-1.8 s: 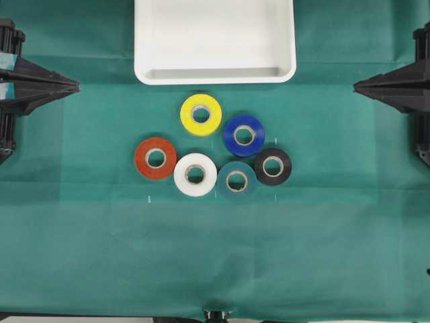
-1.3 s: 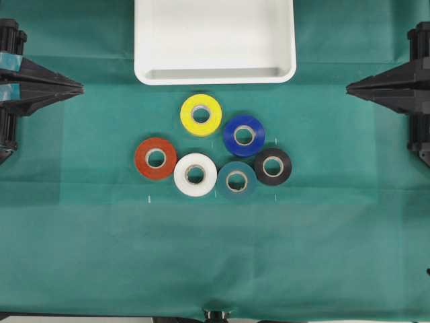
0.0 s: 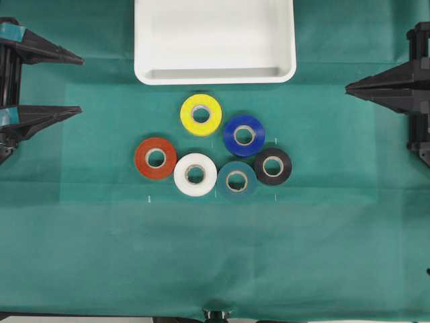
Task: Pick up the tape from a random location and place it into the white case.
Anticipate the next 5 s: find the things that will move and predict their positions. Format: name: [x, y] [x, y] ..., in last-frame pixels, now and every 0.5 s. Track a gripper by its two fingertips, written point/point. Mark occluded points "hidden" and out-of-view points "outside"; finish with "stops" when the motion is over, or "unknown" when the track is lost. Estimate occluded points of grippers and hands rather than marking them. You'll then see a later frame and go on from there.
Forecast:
left gripper: [84, 61]/[82, 110] [84, 96]/[73, 146] [83, 97]/[72, 147] [111, 101]/[101, 151] [185, 109]/[178, 160] [241, 117]/[234, 167] [248, 121]/[242, 170] [249, 126]/[245, 174] [248, 130]/[247, 180] [243, 127]/[250, 175] [237, 118]/[255, 162]

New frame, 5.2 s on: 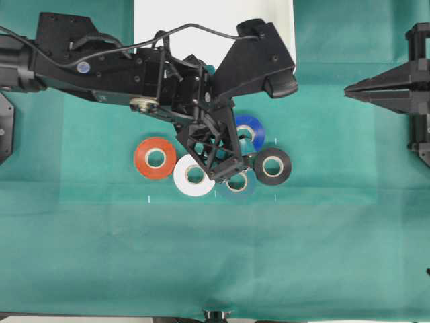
left gripper: [234, 114]/[257, 156] [238, 120]/[261, 162] [236, 136]/[258, 175] [234, 150]/[254, 184] [231, 155]/[249, 186] [232, 157]/[250, 186] [233, 157]/[248, 183] [236, 161]/[241, 170] [236, 161]/[241, 170] [237, 161]/[241, 170] [238, 158]/[243, 167]
right gripper: [344, 90]/[344, 94] [344, 88]/[344, 92] [343, 86]/[343, 90] [343, 83]/[343, 87] [342, 79]/[342, 83] stops

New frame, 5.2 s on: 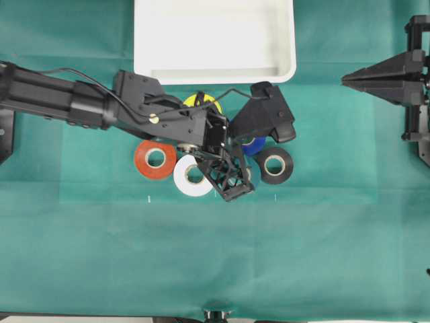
teal tape roll: [241, 174] [242, 170] [245, 167] [245, 163] [245, 161] [245, 161] [243, 136] [237, 87] [224, 31] [215, 0] [215, 0]
left gripper: [239, 157]/[244, 166] [241, 151]/[245, 160] [243, 147]/[248, 157] [243, 142]/[249, 152] [243, 140]/[248, 150] [243, 140]/[248, 150] [241, 115]/[246, 125] [233, 66]/[239, 76] [219, 18]/[226, 24] [209, 0]/[216, 0] [209, 0]/[216, 0]

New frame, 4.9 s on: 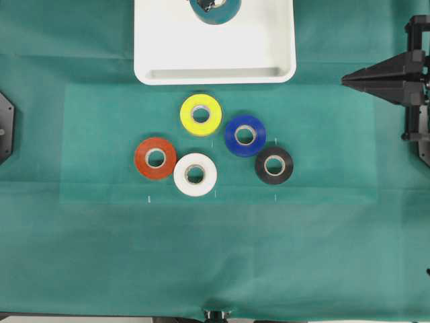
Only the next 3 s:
teal tape roll: [215, 0] [215, 0] [217, 4] [214, 16] [210, 26] [207, 32] [206, 32]
left gripper: [209, 0]/[216, 0] [209, 0]/[216, 0] [211, 0]/[218, 0] [208, 1]/[215, 7] [205, 10]/[211, 17] [202, 16]/[208, 23] [201, 16]/[207, 24]

